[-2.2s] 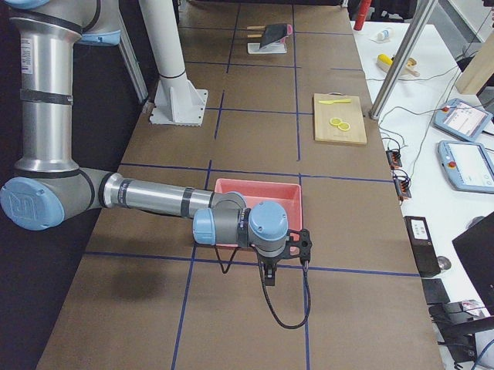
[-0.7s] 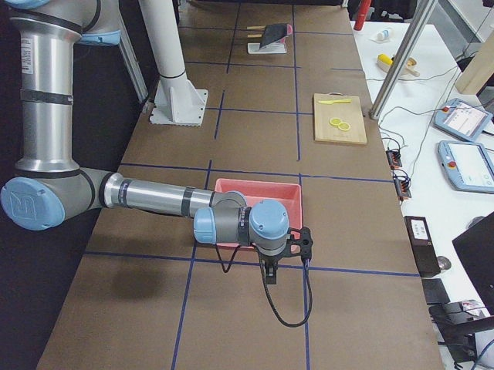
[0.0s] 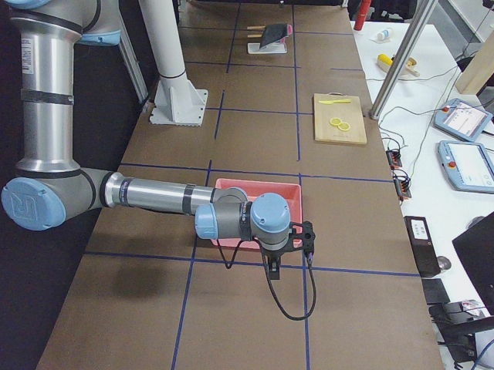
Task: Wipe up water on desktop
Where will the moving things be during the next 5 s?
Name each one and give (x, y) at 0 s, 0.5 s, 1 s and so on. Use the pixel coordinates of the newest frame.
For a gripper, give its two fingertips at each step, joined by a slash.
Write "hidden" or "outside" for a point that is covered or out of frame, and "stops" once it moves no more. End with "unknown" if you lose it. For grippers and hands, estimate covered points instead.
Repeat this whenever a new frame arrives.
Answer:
grey and pink cloth: (275, 34) (275, 34) (275, 34) (275, 34) (275, 33) (275, 33) (275, 31) (279, 29) (286, 26) (293, 24) (297, 30)
robot's left gripper: (281, 8)/(282, 10) (280, 20)/(281, 23) (278, 25)/(279, 27) (278, 26)/(279, 28) (278, 26)/(279, 28) (278, 27)/(278, 28) (277, 26)/(277, 26) (280, 16)/(280, 16) (288, 10)/(288, 10) (302, 6)/(302, 6) (300, 24)/(300, 24)
robot's right gripper: (275, 243)/(275, 271) (275, 241)/(276, 270) (275, 241)/(276, 270) (278, 238)/(279, 267) (283, 227)/(287, 255) (283, 228)/(286, 256) (291, 215)/(294, 242) (299, 183)/(304, 208) (299, 156)/(305, 178) (299, 121)/(307, 141) (299, 93)/(308, 110)

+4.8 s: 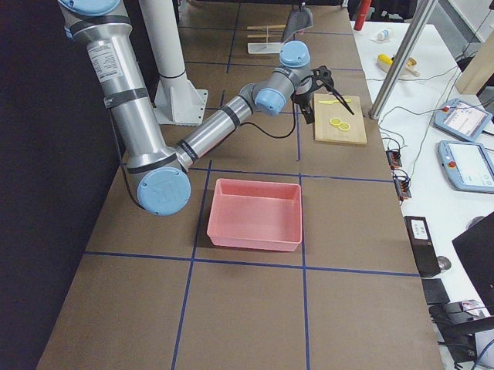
grey and pink cloth: (297, 22) (297, 38) (296, 55) (292, 66) (285, 72) (278, 77) (275, 80) (272, 82) stops
robot's left gripper: (302, 13)/(302, 13) (299, 35)/(299, 35) (300, 47)/(301, 47) (295, 57)/(295, 56) (289, 60)/(289, 60) (279, 66)/(279, 66) (274, 70)/(274, 70) (274, 70)/(274, 70) (274, 71)/(275, 70) (271, 70)/(277, 69) (269, 68)/(280, 65)
robot's right gripper: (301, 104)/(309, 123) (293, 83)/(301, 99) (280, 77)/(288, 90) (268, 73)/(279, 82) (263, 75)/(273, 82) (261, 75)/(272, 82) (261, 75)/(272, 82) (265, 78)/(270, 81) stops

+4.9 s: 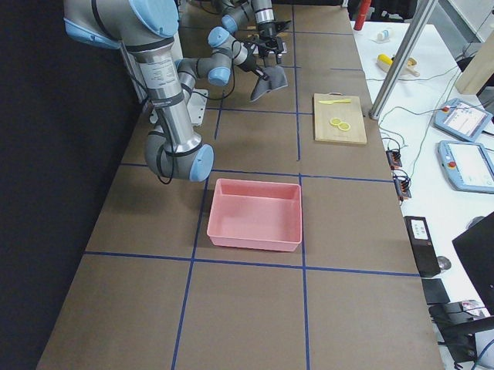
grey and pink cloth: (269, 82) (269, 84) (268, 89) (268, 98) (266, 115) (263, 138) (259, 152) (254, 147) (249, 143) (247, 136) (254, 141)
robot's left gripper: (268, 68)/(280, 65) (278, 58)/(290, 55) (295, 35)/(303, 34) (299, 10)/(302, 14) outside/(294, 6) outside outside outside outside outside outside
robot's right gripper: (267, 78)/(268, 79) (267, 80)/(267, 80) (267, 82)/(267, 83) (267, 92)/(267, 92) (265, 110)/(265, 111) (266, 133)/(267, 133) (261, 152)/(261, 152) (252, 144)/(252, 145) (249, 138)/(249, 138) (249, 132)/(249, 133) (249, 128)/(249, 128)

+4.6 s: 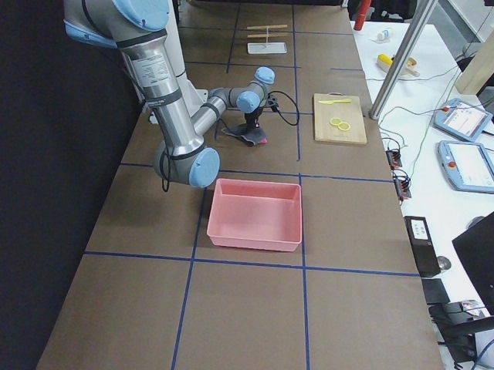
grey and pink cloth: (246, 134) (257, 144) (269, 153) (276, 158) (269, 145) (261, 131) (255, 118) (271, 113) (275, 123) (264, 155) (260, 181)
robot's right gripper: (248, 130)/(248, 130) (253, 129)/(253, 130) (269, 144)/(269, 144) (279, 156)/(280, 157) (271, 145)/(271, 145) (256, 127)/(256, 127) (255, 109)/(255, 109) (271, 100)/(271, 100) (275, 112)/(275, 113) (263, 147)/(264, 148) (259, 178)/(259, 179)

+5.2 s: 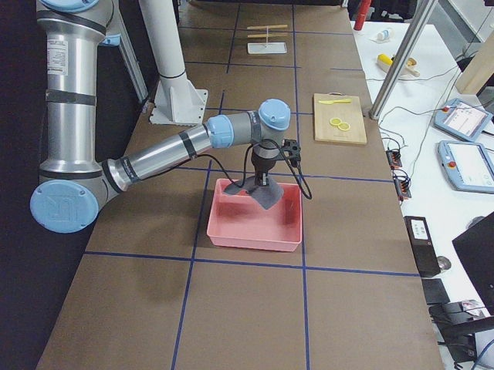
grey and pink cloth: (258, 191) (256, 209) hidden hidden hidden hidden hidden hidden hidden hidden hidden
robot's right gripper: (258, 182)/(258, 183) (257, 177)/(259, 192) (259, 179)/(263, 201) (266, 206)/(272, 231) (273, 238)/(279, 264) (275, 246)/(280, 273) (278, 236)/(279, 263) (281, 232)/(280, 261) stops

